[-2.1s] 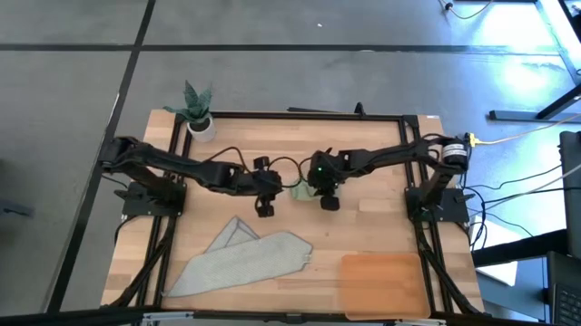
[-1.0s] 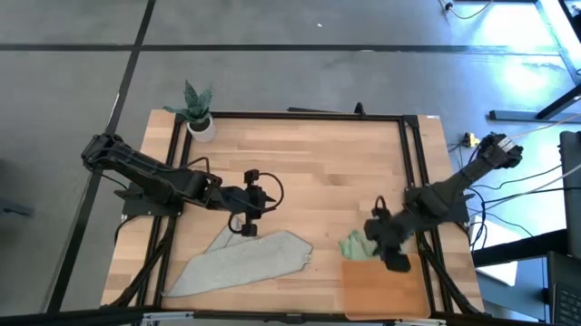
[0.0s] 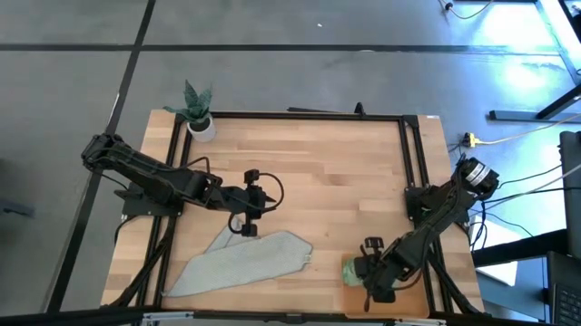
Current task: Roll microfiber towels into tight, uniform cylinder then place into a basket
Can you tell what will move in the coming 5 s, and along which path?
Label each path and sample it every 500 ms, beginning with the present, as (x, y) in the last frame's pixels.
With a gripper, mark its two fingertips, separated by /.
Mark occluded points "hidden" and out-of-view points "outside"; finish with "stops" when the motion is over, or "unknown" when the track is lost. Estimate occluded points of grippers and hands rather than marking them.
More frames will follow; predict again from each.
green microfiber towel: (370, 273) (368, 269) (367, 267) (369, 269) (369, 270) (369, 271) (367, 264) (366, 259) stops
translucent orange basket: (385, 285) (382, 282) (380, 280) (380, 280) (380, 280) (380, 280) (378, 275) (377, 271) stops
robot's right gripper: (367, 275)/(367, 272) (366, 272)/(366, 264) (366, 275)/(364, 260) (367, 279)/(366, 264) (370, 297)/(367, 282) (377, 306)/(375, 291) (372, 287)/(372, 273) (368, 288)/(368, 273) (351, 284)/(349, 269) (348, 275)/(348, 261) (343, 258)/(344, 243)

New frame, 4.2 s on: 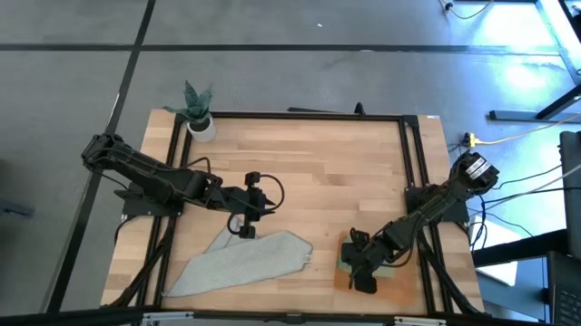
robot's left gripper: (275, 206)/(274, 211) (275, 206)/(274, 212) (261, 215)/(261, 220) (245, 223)/(246, 228) (243, 228)/(243, 233) (243, 228)/(243, 233) (242, 227)/(242, 233) (237, 224)/(238, 229) (236, 223)/(236, 228) (237, 222)/(238, 226) (237, 218)/(240, 222)
robot's right gripper: (350, 277)/(349, 263) (350, 273)/(349, 259) (338, 249)/(340, 235) (315, 234)/(318, 223) (307, 246)/(313, 237) (307, 253)/(313, 243) (310, 249)/(311, 247) stops

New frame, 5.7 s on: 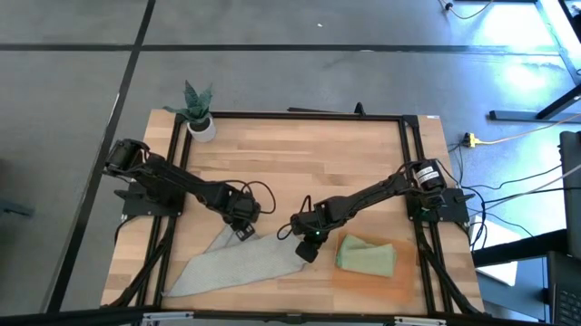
gray microfiber towel: (241, 260) (241, 260) (248, 241) (257, 211) (267, 157) (276, 126) (282, 110) (292, 121) (288, 158) (289, 175) (288, 173)
robot's left gripper: (239, 221)/(241, 225) (240, 222)/(240, 222) (238, 216)/(238, 216) (226, 186)/(226, 186) (215, 132)/(215, 132) (230, 84)/(230, 84) (232, 62)/(232, 62) (238, 94)/(238, 94) (236, 151)/(236, 151) (236, 201)/(236, 201) (236, 188)/(236, 188)
robot's right gripper: (310, 247)/(310, 247) (310, 247)/(310, 247) (309, 227)/(309, 227) (311, 173)/(311, 173) (317, 119)/(317, 119) (334, 85)/(334, 85) (337, 67)/(337, 67) (349, 95)/(349, 95) (343, 147)/(343, 147) (349, 199)/(349, 199) (343, 185)/(343, 185)

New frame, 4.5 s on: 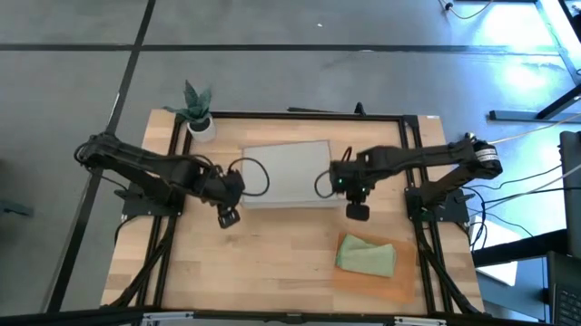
robot's left gripper: (236, 201)/(236, 201) (236, 188)/(236, 188) (232, 173)/(232, 173) (235, 154)/(235, 154) (233, 148)/(234, 148) (240, 149)/(243, 151) (249, 168)/(251, 171) (247, 175)/(249, 178) (250, 191)/(252, 194) (259, 212)/(260, 215) (261, 205)/(262, 208)
robot's right gripper: (349, 199)/(349, 199) (343, 185)/(343, 185) (332, 157)/(332, 157) (331, 141)/(331, 141) (328, 141)/(329, 138) (322, 151)/(325, 141) (323, 188)/(323, 179) (328, 186)/(329, 177) (330, 178)/(332, 169) (324, 169)/(327, 160) (319, 170)/(321, 162)

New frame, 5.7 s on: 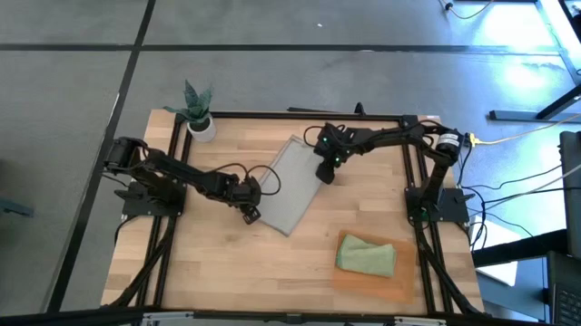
green microfiber towel: (366, 256) (366, 256) (366, 256) (366, 256) (366, 256) (374, 249) (367, 240) (363, 240) stops
translucent orange basket: (375, 267) (375, 267) (375, 267) (375, 267) (375, 267) (376, 254) (378, 247) stops
robot's left gripper: (251, 201)/(253, 204) (267, 210)/(269, 213) (264, 204)/(265, 208) (260, 201)/(262, 205) (260, 204)/(261, 207) (260, 205)/(261, 208) (259, 208)/(259, 212) (259, 208)/(259, 211) (259, 208)/(259, 212) (259, 211)/(258, 216) (263, 214)/(263, 220)
robot's right gripper: (320, 175)/(323, 168) (314, 160)/(319, 152) (327, 185)/(325, 175) (322, 220)/(315, 209) (316, 226)/(309, 216) (315, 227)/(308, 217) (312, 223)/(309, 218) (307, 219)/(306, 218) (303, 213)/(303, 213) stops

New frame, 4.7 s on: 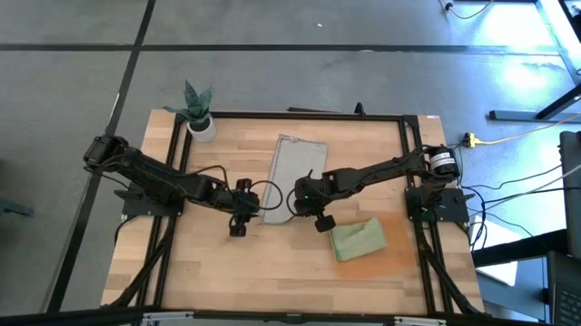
robot's left gripper: (259, 210)/(258, 216) (263, 216)/(262, 221) (262, 216)/(261, 221) (260, 221)/(260, 221) (260, 207)/(260, 207) (265, 193)/(265, 193) (272, 189)/(272, 192) (268, 183)/(269, 187) (247, 175)/(248, 179) stops
robot's right gripper: (303, 212)/(303, 211) (303, 212)/(303, 211) (303, 211)/(303, 211) (304, 212)/(304, 211) (309, 200)/(309, 199) (312, 195)/(312, 194) (313, 193)/(313, 188) (316, 192)/(318, 182) (303, 206)/(302, 196) (316, 205)/(316, 196) (309, 211)/(307, 201)

